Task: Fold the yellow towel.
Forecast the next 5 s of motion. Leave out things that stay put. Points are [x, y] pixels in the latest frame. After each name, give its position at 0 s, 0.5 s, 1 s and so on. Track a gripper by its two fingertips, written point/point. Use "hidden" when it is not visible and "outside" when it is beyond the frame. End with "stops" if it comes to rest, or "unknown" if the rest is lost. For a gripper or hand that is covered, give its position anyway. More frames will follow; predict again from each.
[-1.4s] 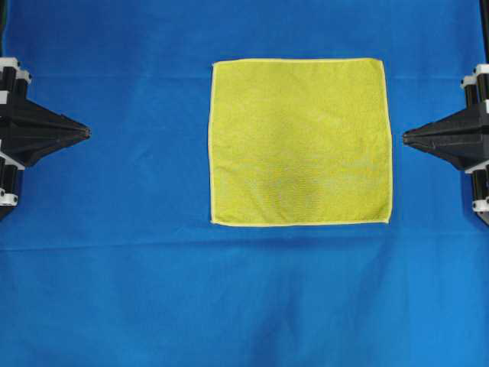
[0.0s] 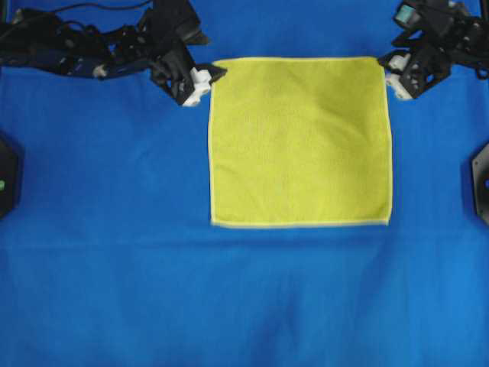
yellow towel: [300, 142] [300, 140] [300, 138] [300, 141] [300, 152] [301, 163] [301, 171] stops
robot's left gripper: [210, 36]/[230, 74] [214, 37]/[233, 71] [224, 57]/[226, 62] [223, 48]/[225, 54] [225, 58]/[227, 64] [225, 132]/[226, 139] [224, 187]/[224, 194] [220, 204]/[220, 211] [223, 197]/[220, 233] [225, 152]/[227, 192] [227, 129]/[232, 167]
robot's right gripper: [374, 69]/[399, 38] [366, 72]/[390, 43] [372, 64]/[381, 54] [377, 51]/[386, 40] [387, 62]/[396, 51] [389, 122]/[396, 110] [383, 169]/[388, 157] [382, 185]/[387, 172] [379, 208]/[391, 171] [374, 174]/[389, 136] [378, 152]/[397, 117]

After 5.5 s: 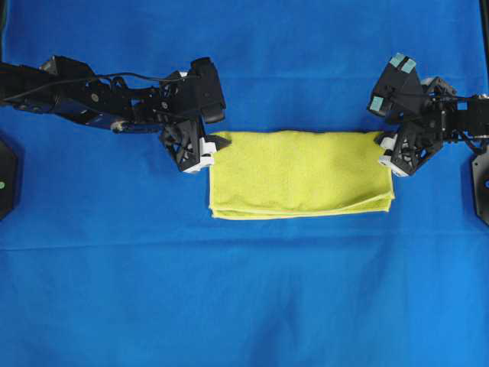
yellow towel: [300, 174] [301, 170] [298, 165] [308, 144] [317, 123] [327, 102] [319, 107] [338, 111] [365, 115] [312, 124] [296, 125]
robot's left gripper: [223, 111]/[231, 146] [225, 127]/[227, 138] [221, 128]/[223, 134] [226, 109]/[227, 116] [230, 122]/[231, 129] [281, 182]/[280, 190] [324, 191]/[323, 199] [356, 194]/[356, 203] [389, 203]/[388, 211] [309, 208]/[309, 215] [283, 214]/[282, 221]
robot's right gripper: [373, 150]/[392, 116] [378, 139]/[384, 128] [378, 132]/[385, 120] [394, 104]/[402, 90] [394, 91]/[403, 78] [364, 18]/[375, 6] outside outside [364, 7]/outside [288, 22]/[296, 10] [270, 26]/[278, 13]

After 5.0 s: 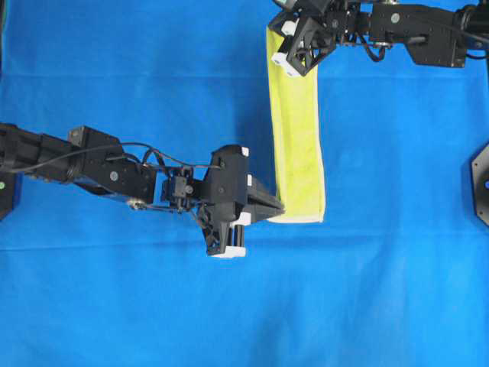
yellow towel: [296, 125] [290, 126] [278, 132] [278, 132] [278, 132] [278, 132] [278, 132] [278, 132] [279, 130] [280, 121] [280, 119]
robot's left gripper: [283, 213]/[282, 221] [277, 198]/[273, 246] [243, 182]/[237, 233] [186, 118]/[186, 172] [139, 98]/[142, 151] [140, 97]/[144, 150] [205, 44]/[220, 88] [234, 34]/[253, 69] [248, 48]/[251, 54] [252, 37]/[255, 43] [249, 35]/[252, 41]
robot's right gripper: [270, 26]/[278, 13] [265, 34]/outside [278, 29]/outside [328, 66]/[348, 20] [364, 103]/[379, 57] [365, 100]/[380, 55] [327, 60]/[352, 24] [302, 66]/[325, 34] [307, 60]/[314, 49] [313, 50]/[321, 38] [313, 44]/[322, 33]

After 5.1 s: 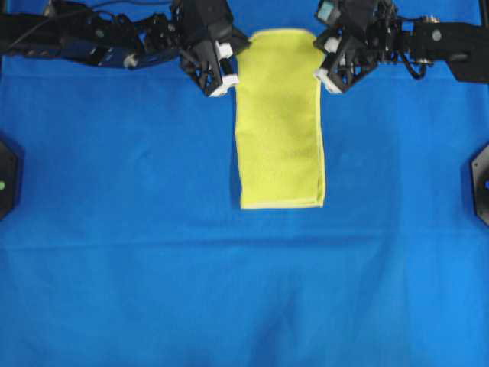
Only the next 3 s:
yellow towel: [280, 119] [280, 154] [280, 163] stops
robot's left gripper: [250, 40]/[252, 46] [248, 130]/[248, 137] [248, 181]/[248, 188] [246, 183]/[245, 190] [244, 161]/[240, 205] [206, 140]/[202, 190] [113, 124]/[108, 177]
robot's right gripper: [315, 49]/[323, 36] [320, 125]/[327, 111] [321, 167]/[327, 153] [312, 178]/[319, 158] [316, 207]/[327, 164] [355, 172]/[367, 122] [414, 158]/[423, 107]

